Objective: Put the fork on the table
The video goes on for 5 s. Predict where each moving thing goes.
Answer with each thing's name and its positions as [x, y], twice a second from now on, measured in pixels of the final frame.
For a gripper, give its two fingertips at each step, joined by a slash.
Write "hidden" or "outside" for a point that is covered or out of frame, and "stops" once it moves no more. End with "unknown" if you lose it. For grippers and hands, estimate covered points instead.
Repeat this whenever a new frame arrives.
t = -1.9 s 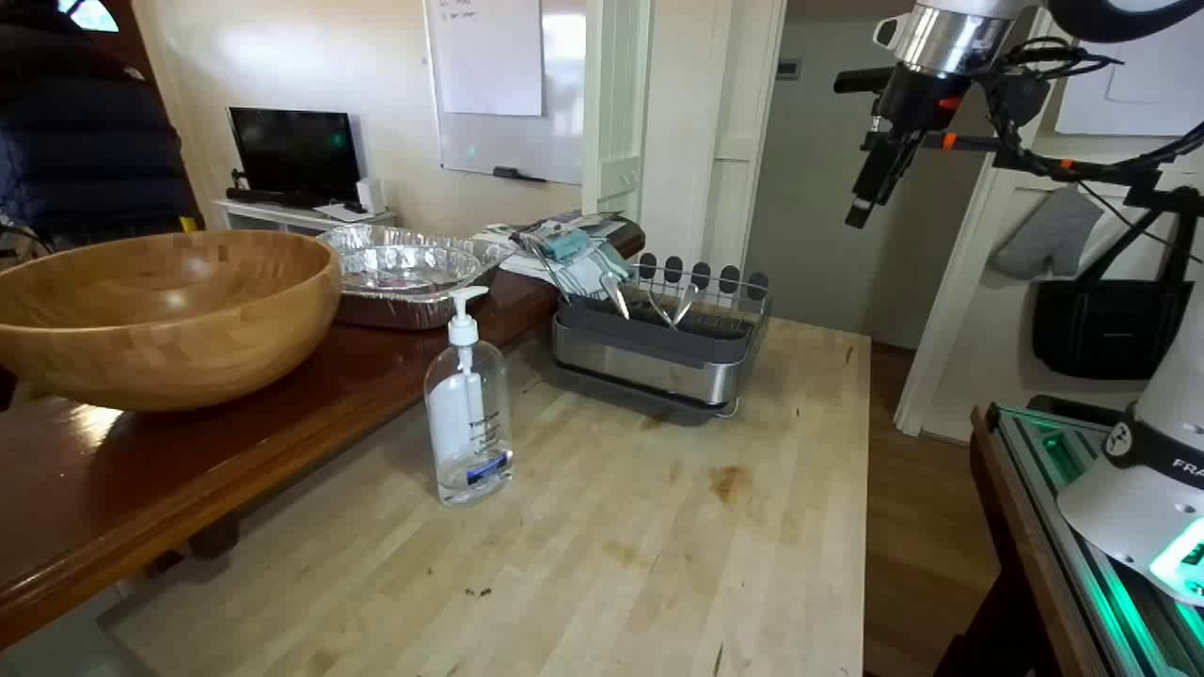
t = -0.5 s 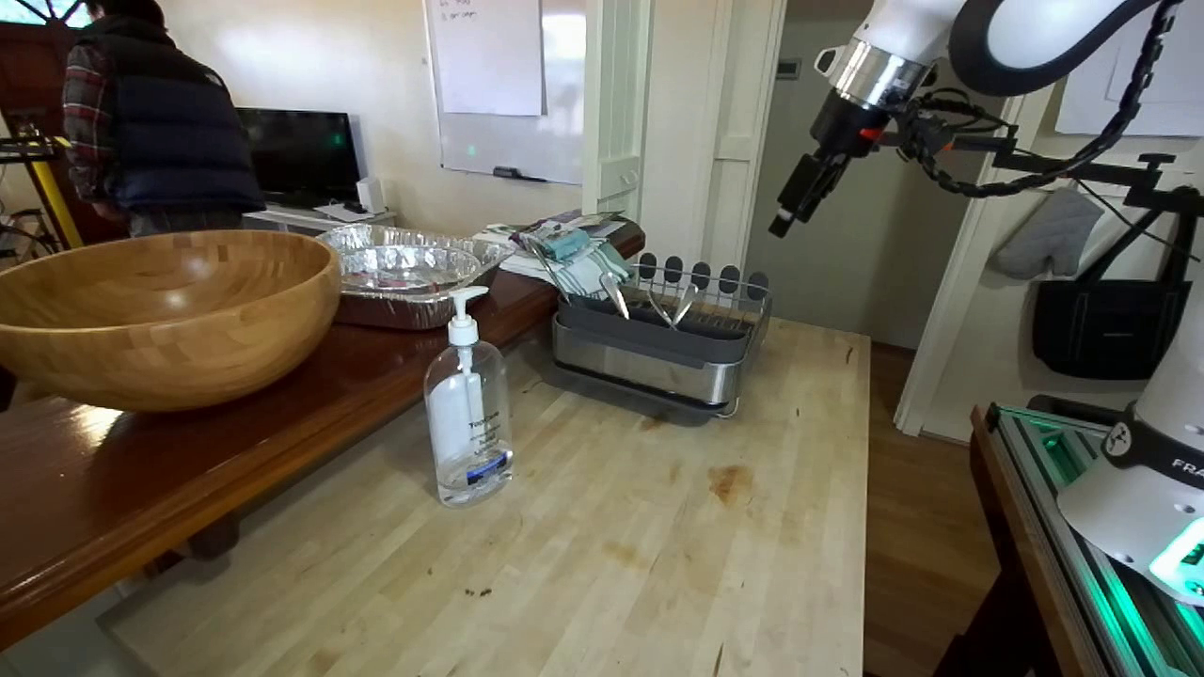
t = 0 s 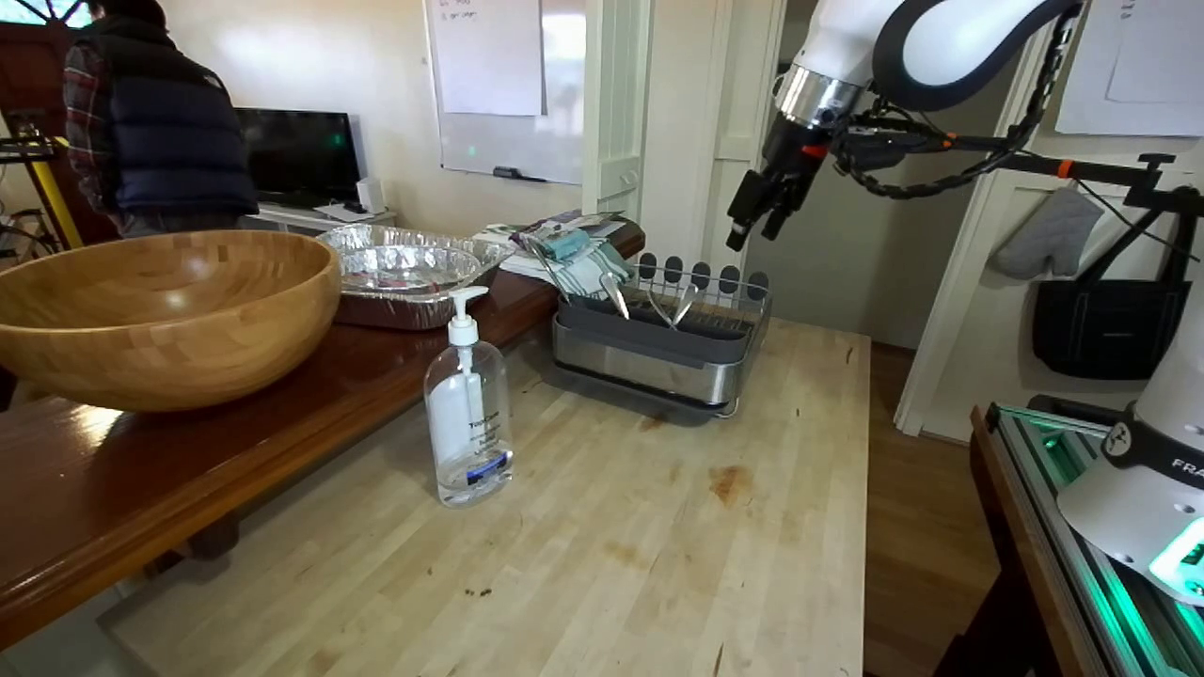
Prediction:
gripper: [766, 238]/[735, 249] [750, 251]/[703, 256] [724, 264]/[670, 265] [706, 277]/[651, 277] [694, 288]/[639, 288] [680, 296]/[643, 296] [676, 304]/[644, 305] [662, 301]/[653, 301] stops

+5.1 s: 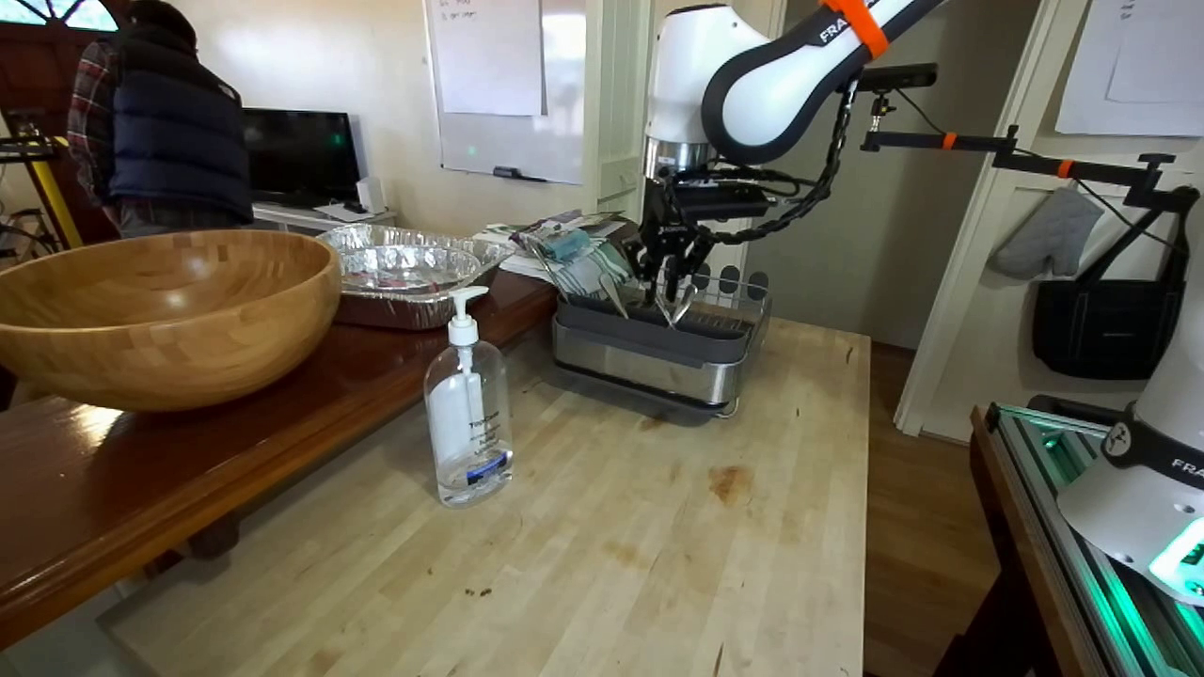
silver metal fork: [679, 337] [679, 337] [679, 337] [679, 337] [683, 335] [677, 315] [671, 296] [648, 276] [606, 412] [593, 449] [591, 451]
gripper: [670, 299]/[652, 301] [686, 299]/[639, 305] [680, 289]/[630, 293] [662, 292]/[641, 293] [657, 289]/[652, 290] [655, 273]/[651, 273] [655, 243]/[651, 244] [645, 198]/[641, 199] [639, 183]/[635, 183] [642, 188]/[637, 189] [646, 191]/[639, 192]

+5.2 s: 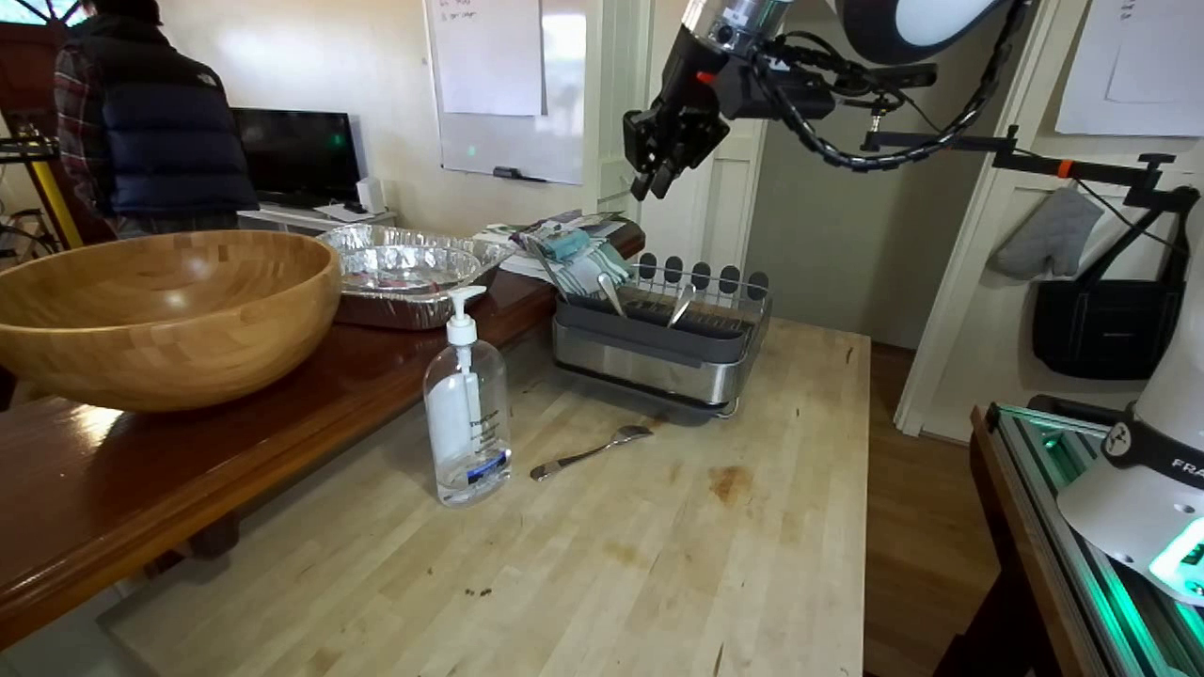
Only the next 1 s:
gripper: [656, 193]/[638, 195] [691, 195]/[644, 198] [739, 191]/[695, 203]

